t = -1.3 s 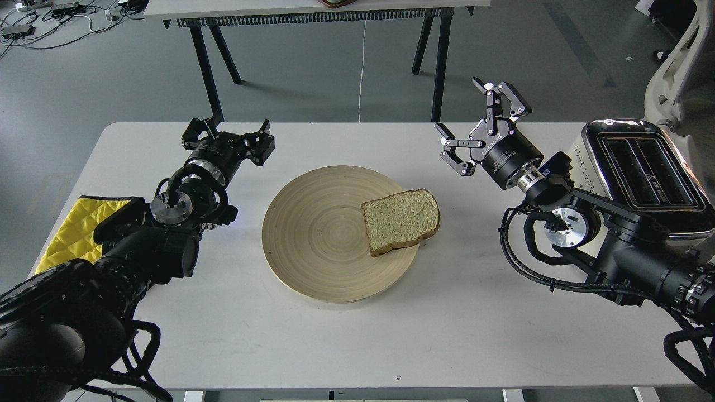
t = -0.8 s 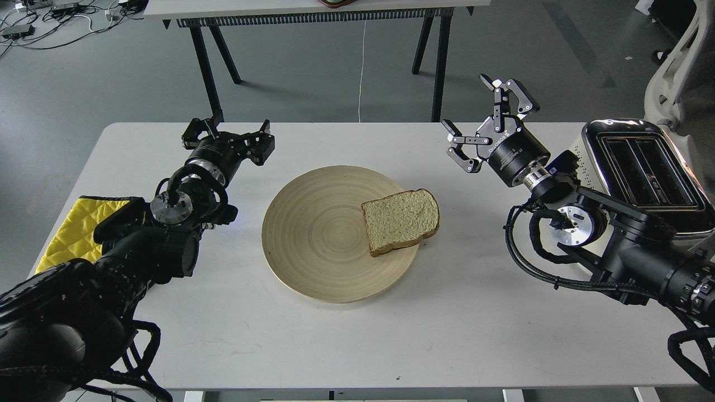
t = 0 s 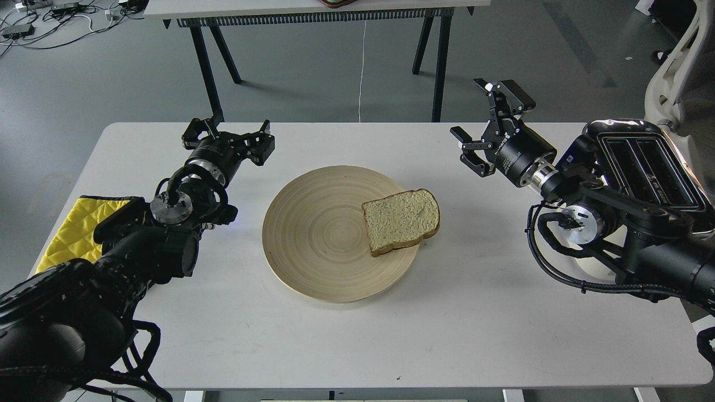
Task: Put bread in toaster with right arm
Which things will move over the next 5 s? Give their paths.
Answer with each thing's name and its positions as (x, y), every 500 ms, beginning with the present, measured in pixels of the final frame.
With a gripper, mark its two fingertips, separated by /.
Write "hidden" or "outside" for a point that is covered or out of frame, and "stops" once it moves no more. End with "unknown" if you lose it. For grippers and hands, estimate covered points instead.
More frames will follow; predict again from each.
slice of bread: (400, 221) (400, 221) (399, 222) (399, 222) (399, 222) (398, 221) (398, 213) (403, 134) (491, 78) (607, 77) (649, 101)
robot's right gripper: (474, 85)/(453, 129) (430, 120)/(427, 158) (425, 154)/(431, 189) (435, 163)/(441, 198) (428, 195)/(434, 217) (429, 208)/(432, 216) (428, 201)/(428, 201) (434, 112)/(434, 112) (521, 41)/(521, 41) (650, 32)/(650, 32) (697, 67)/(697, 67)

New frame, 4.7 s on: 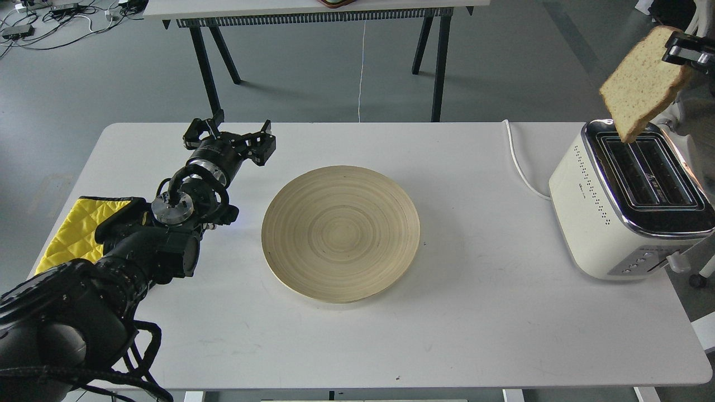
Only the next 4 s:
slice of bread: (645, 84) (651, 109) (657, 134) (651, 152) (642, 164) (638, 171) hidden hidden (638, 171)
robot's right gripper: (679, 45)/(679, 45) (707, 69)/(707, 69) (697, 95)/(697, 95) (675, 115)/(678, 115) (651, 116)/(711, 124) (586, 62)/(626, 87) (504, 40)/(502, 89) (480, 67)/(449, 113) (484, 91)/(451, 132)

